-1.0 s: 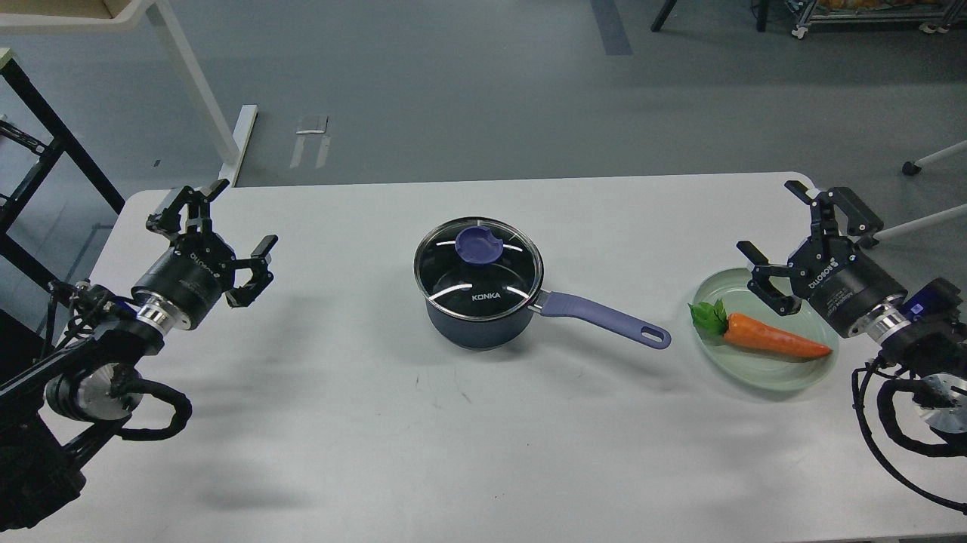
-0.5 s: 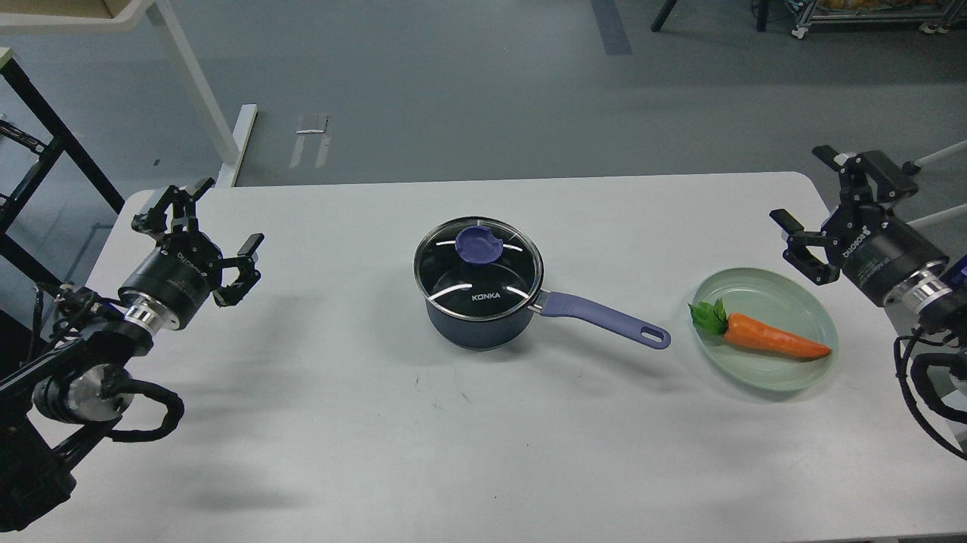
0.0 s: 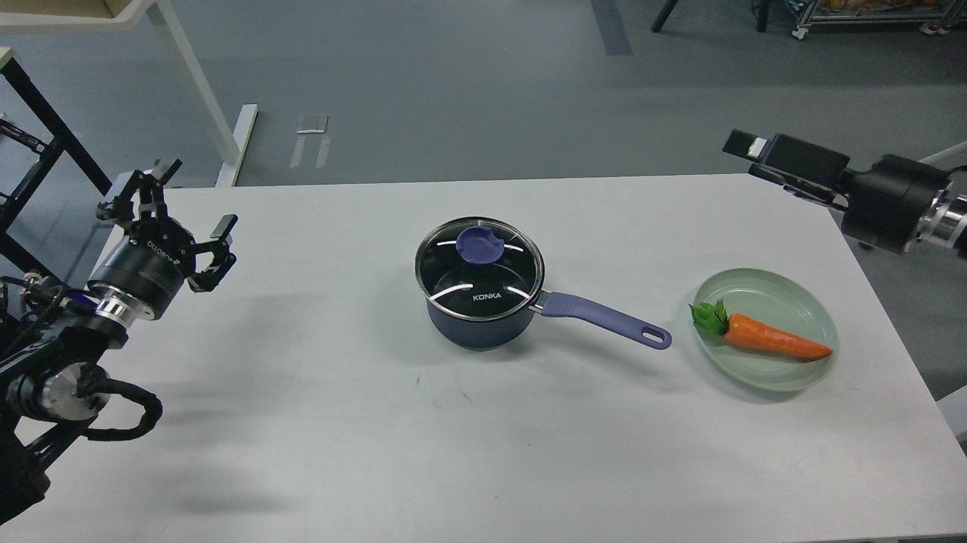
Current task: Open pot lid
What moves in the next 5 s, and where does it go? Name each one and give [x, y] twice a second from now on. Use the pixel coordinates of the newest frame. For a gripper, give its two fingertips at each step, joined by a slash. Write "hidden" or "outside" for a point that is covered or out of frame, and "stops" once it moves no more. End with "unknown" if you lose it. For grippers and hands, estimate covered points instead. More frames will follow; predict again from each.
glass pot lid with purple knob: [479, 268] [479, 268] [479, 268] [479, 268] [479, 268] [479, 268] [479, 268] [479, 268] [479, 267] [440, 240] [281, 240]
robot's left gripper: [172, 163]/[225, 213] [183, 160]/[237, 210] [187, 157]/[240, 208] [190, 155]/[244, 206] [273, 135]/[296, 189] [499, 217]/[462, 179] [528, 245]/[496, 195] [507, 271]/[476, 224] [499, 259]/[487, 243] [468, 214]/[457, 198] [280, 229]/[266, 215]
robot's right gripper: [717, 152]/[743, 168] [617, 304]/[641, 257] [607, 339]/[620, 306] [597, 343]/[608, 319] stops

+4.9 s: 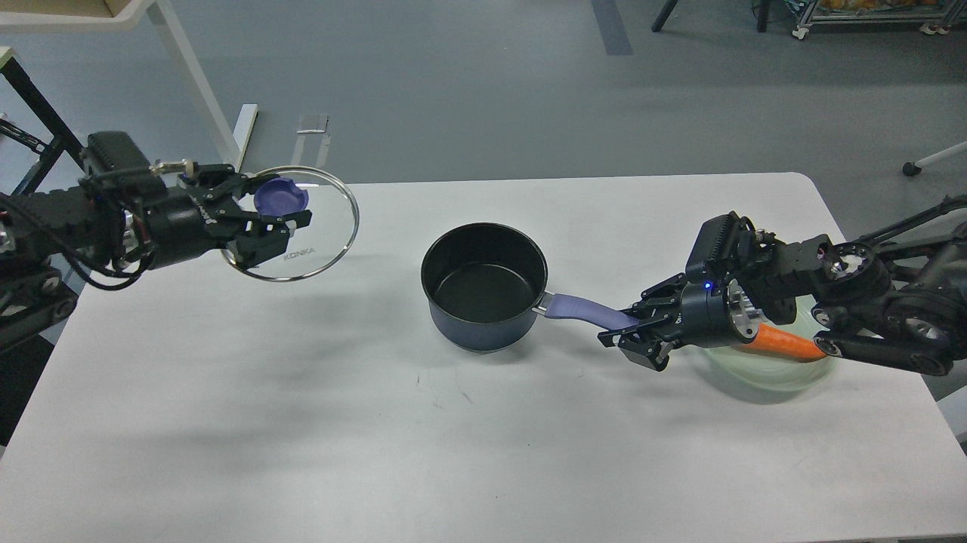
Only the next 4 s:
glass pot lid with purple knob: [290, 223] [233, 324] [240, 344] stops
robot's left gripper: [305, 205]/[291, 191] [241, 307]/[226, 293] [252, 333]/[227, 311] [256, 343]/[214, 308] [222, 147]/[199, 182] [222, 79]/[252, 139] [231, 80]/[264, 140] [245, 101]/[277, 160] [258, 121]/[293, 177]
robot's right gripper: [603, 342]/[612, 323] [604, 341]/[613, 322] [605, 342]/[614, 323] [604, 342]/[614, 323] [605, 342]/[614, 323] [602, 349]/[617, 317] [618, 270]/[653, 237] [744, 84]/[756, 128] [777, 132]/[748, 189]

